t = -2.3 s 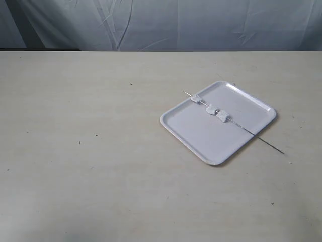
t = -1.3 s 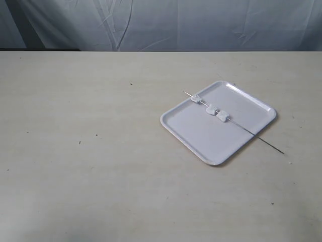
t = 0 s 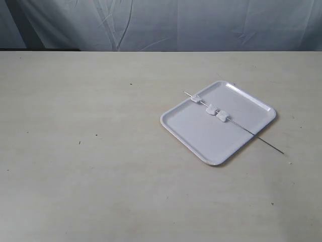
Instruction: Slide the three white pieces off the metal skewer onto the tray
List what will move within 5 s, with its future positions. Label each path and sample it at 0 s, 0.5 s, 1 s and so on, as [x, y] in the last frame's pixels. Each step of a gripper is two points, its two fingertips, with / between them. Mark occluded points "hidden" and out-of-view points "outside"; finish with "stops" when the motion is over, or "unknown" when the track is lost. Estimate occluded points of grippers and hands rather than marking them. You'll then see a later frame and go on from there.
metal skewer: [233, 122] [233, 122] [233, 122] [233, 122] [233, 122] [233, 122] [233, 122] [233, 122] [234, 122] [238, 117] [240, 106]
small white piece: [196, 99] [196, 99] [196, 99] [196, 99] [196, 99] [196, 99] [196, 99] [196, 99] [198, 97] [208, 86] [210, 63]
small white piece: [211, 109] [211, 109] [211, 109] [211, 109] [211, 109] [211, 109] [211, 109] [211, 110] [213, 109] [220, 99] [222, 81]
small white piece: [222, 116] [222, 116] [222, 116] [222, 116] [222, 116] [222, 116] [222, 116] [222, 116] [223, 115] [229, 108] [231, 93]
robot's left gripper: outside outside [62, 15]/[67, 18] [147, 102]/[156, 110] [165, 93]/[175, 100] [168, 88]/[179, 94] [168, 88]/[179, 94] [168, 88]/[179, 94] [168, 88]/[179, 94] [168, 88]/[179, 93] [192, 79]/[202, 66]
robot's right gripper: outside outside outside [282, 115]/[302, 110] [270, 144]/[286, 137] [268, 150]/[282, 142] [267, 153]/[280, 146] [260, 155]/[272, 147] [261, 151]/[262, 150] [253, 152]/[253, 151] [261, 141]/[262, 140]

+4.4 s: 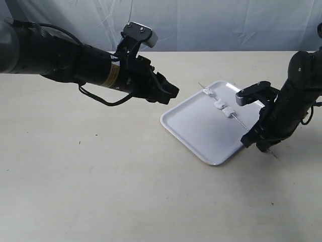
metal skewer: [238, 120] [238, 105] [247, 108] [251, 110] [251, 111] [251, 111] [252, 115] [252, 115] [250, 115] [248, 116] [250, 121]
small white piece: [208, 91] [208, 64] [218, 61] [222, 60] [222, 62] [222, 62] [224, 65] [224, 66] [223, 65] [221, 65] [219, 64]
small white piece: [220, 104] [220, 81] [229, 81] [232, 81] [232, 82] [232, 82] [234, 85] [234, 86] [233, 86] [231, 86] [232, 91]
small white piece: [228, 111] [229, 93] [238, 95] [242, 95] [242, 96] [242, 96] [244, 99] [243, 100] [242, 100] [240, 100] [240, 105]
robot's left gripper: [168, 87]/[179, 94] [183, 79]/[195, 68] [205, 64]/[213, 47] [222, 71]/[234, 56] [221, 67]/[234, 51] [221, 68]/[231, 56] [222, 65]/[227, 59] [222, 65]/[227, 59] [221, 65]/[226, 60] [221, 65]/[223, 63] [225, 57]/[227, 55]
robot's right gripper: [258, 150]/[258, 150] [257, 143]/[258, 142] [268, 155]/[269, 155] [269, 155]/[270, 155] [269, 156]/[270, 156] [269, 156]/[270, 156] [270, 161]/[271, 161] [269, 161]/[270, 160] [268, 160]/[269, 160] [265, 161]/[265, 161] [264, 164]/[265, 164]

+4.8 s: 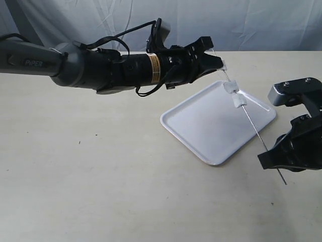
metal skewer: [249, 116] [251, 128] [254, 140] [259, 139] [269, 120] [269, 120] [269, 114] [268, 111] [268, 110] [268, 110] [268, 107]
small white piece: [221, 66] [216, 60] [211, 55] [208, 72] [209, 120] [205, 127] stops
small white piece: [231, 87] [233, 97] [234, 107] [240, 106] [252, 88] [252, 88] [253, 83] [254, 80] [254, 79] [254, 80] [255, 77]
small white piece: [240, 100] [241, 111] [243, 122] [249, 122] [261, 104] [261, 104] [261, 99] [261, 96] [261, 95] [261, 95] [262, 92]
robot's left gripper: [221, 64]/[222, 62] [227, 53]/[229, 52] [209, 32]/[210, 31] [200, 74]/[201, 74] [212, 121]/[213, 121] [209, 120]/[228, 115] [226, 76]/[234, 58] [249, 89]/[260, 71] [244, 85]/[256, 70] [253, 86]/[265, 74] [257, 81]/[259, 80]
robot's right gripper: [265, 162]/[265, 161] [263, 168]/[264, 168] [269, 199]/[270, 199] [286, 182]/[286, 181] [287, 173]/[288, 173] [288, 173]/[288, 173] [287, 163]/[288, 163] [284, 163]/[285, 162] stops

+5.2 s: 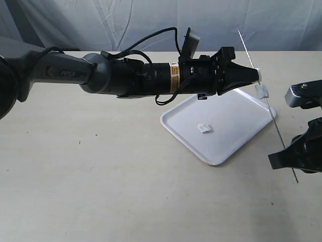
metal skewer: [268, 106] [273, 135] [273, 128] [273, 128] [273, 110] [272, 103] [272, 101] [272, 100] [273, 98] [273, 114] [268, 128]
small white piece: [256, 75] [238, 34] [205, 85] [207, 120] [217, 130] [218, 132] stops
small white piece: [262, 91] [266, 118] [267, 112] [267, 112] [268, 96] [268, 91] [268, 89] [268, 88] [270, 86] [267, 62] [219, 83]
robot's left gripper: [257, 77]/[259, 75] [238, 35]/[239, 33] [206, 89]/[208, 89] [202, 120]/[214, 120] [226, 83]/[239, 73] [265, 90]/[278, 78] [262, 93]/[274, 84] [268, 92]/[273, 89] [270, 89]/[271, 89] [274, 64]/[275, 64] [215, 84]/[215, 84]
robot's right gripper: [282, 162]/[283, 162] [288, 192]/[289, 191] [287, 185]/[287, 185] [287, 185]/[287, 185] [284, 171]/[285, 170] [280, 162]/[281, 162] [279, 159]/[280, 159] [277, 160]/[278, 159] [276, 160]/[277, 160] [270, 178]/[271, 178] [267, 191]/[268, 191]

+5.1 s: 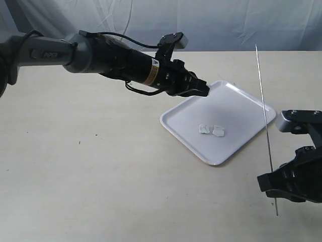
metal skewer: [267, 130] [266, 129] [261, 83] [239, 72] [230, 82] [226, 89] [221, 113] stops
small white piece: [205, 91] [203, 111] [203, 115] stops
robot's left gripper: [208, 92]/[209, 92] [205, 110]/[208, 110] [206, 101]/[219, 103] [173, 56]/[174, 56] [128, 72]/[129, 74] [67, 88]/[71, 91] [34, 79]/[39, 82] [8, 81]/[15, 83] outside outside outside
robot's right gripper: [267, 190]/[267, 190] [267, 190]/[267, 190] [264, 148]/[264, 148] [238, 117]/[239, 117] [237, 127]/[238, 127] [233, 128]/[234, 128] [231, 140]/[237, 139] [241, 97]/[251, 94] [288, 100]/[308, 90] outside outside

